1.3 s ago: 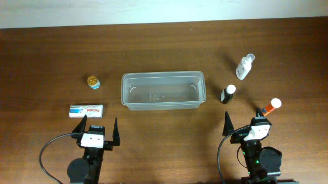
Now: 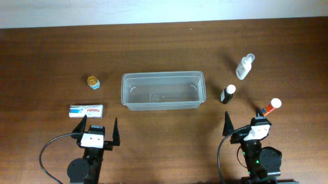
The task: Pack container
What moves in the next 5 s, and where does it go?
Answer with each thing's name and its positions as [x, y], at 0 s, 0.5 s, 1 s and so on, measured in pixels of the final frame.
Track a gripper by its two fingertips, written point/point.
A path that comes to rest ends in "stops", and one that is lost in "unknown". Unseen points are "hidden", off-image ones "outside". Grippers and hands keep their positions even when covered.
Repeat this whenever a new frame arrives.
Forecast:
robot's right gripper: [227, 112]/[253, 110] [227, 112]/[253, 110] [227, 112]/[253, 110] [227, 112]/[253, 110] [227, 112]/[253, 110] [227, 112]/[253, 110] [225, 113]/[251, 109] [225, 114]/[251, 110] [237, 102]/[267, 100] [227, 86]/[254, 86] [223, 73]/[249, 78]

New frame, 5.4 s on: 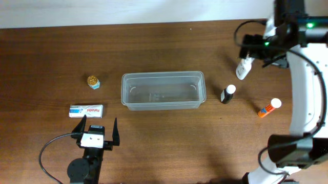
white spray bottle: [245, 66] [245, 66] [245, 66] [245, 66] [245, 66] [245, 67] [246, 66] [248, 64] [231, 57] [210, 54] [197, 72]
robot's right gripper: [241, 54]/[268, 61] [242, 55]/[266, 61] [235, 60]/[259, 61] [233, 60]/[257, 60] [235, 62]/[254, 64] [240, 63]/[248, 63] [242, 64]/[247, 65] [243, 64]/[249, 65] [232, 50]/[237, 50] [205, 49]/[211, 49] [191, 75]/[198, 75]

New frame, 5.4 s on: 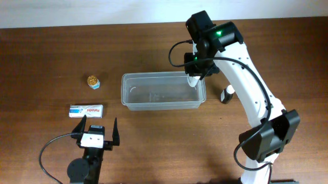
white spray bottle: [196, 74] [195, 79] [194, 82] stops
robot's right gripper: [191, 73]/[197, 73] [191, 78]/[197, 78] [190, 81]/[196, 82] [189, 83]/[194, 84] [187, 83]/[196, 84] [187, 75]/[202, 77] [194, 70]/[217, 71] [219, 79]/[245, 83] [220, 86]/[243, 90] [218, 91]/[234, 94] [223, 92]/[228, 93]

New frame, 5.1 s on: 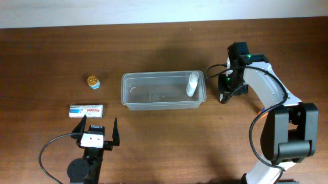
dark bottle with white cap: [227, 95] [231, 90] [220, 73] [189, 71] [180, 79] [180, 83] [180, 85] stops
robot's right gripper: [224, 93]/[228, 93] [227, 94]/[231, 94] [222, 67]/[227, 67] [181, 70]/[185, 69] [176, 79]/[180, 79] [177, 82]/[181, 82] [177, 83]/[183, 83] [178, 82]/[186, 82] [176, 72]/[187, 72] [196, 56]/[213, 58] [273, 96]/[291, 105]

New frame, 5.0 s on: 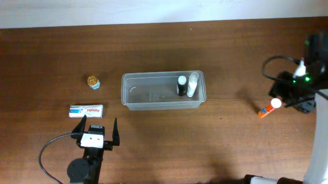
orange tube with white cap: [270, 108] [270, 108] [269, 108] [269, 107] [269, 108] [268, 107] [266, 104] [252, 86] [211, 79] [197, 84] [195, 90]
robot's right gripper: [272, 94]/[290, 104] [276, 96]/[293, 107] [267, 96]/[283, 106] [259, 96]/[276, 103] [258, 102]/[275, 109] [260, 104]/[270, 108] [264, 105]/[267, 107] [246, 82]/[250, 82] [204, 78]/[209, 77] [194, 83]/[198, 83] [192, 89]/[196, 89]

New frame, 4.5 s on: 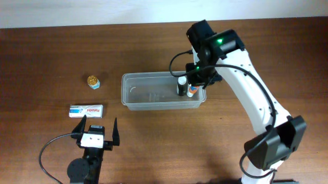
orange tube with white cap: [196, 85] [195, 90] [194, 93] [193, 96] stops
robot's right gripper: [194, 84]/[198, 83] [192, 90]/[196, 89] [192, 92]/[196, 92] [192, 92]/[198, 91] [192, 92]/[198, 91] [193, 81]/[202, 80] [212, 64]/[230, 65] [236, 57]/[265, 64] stops

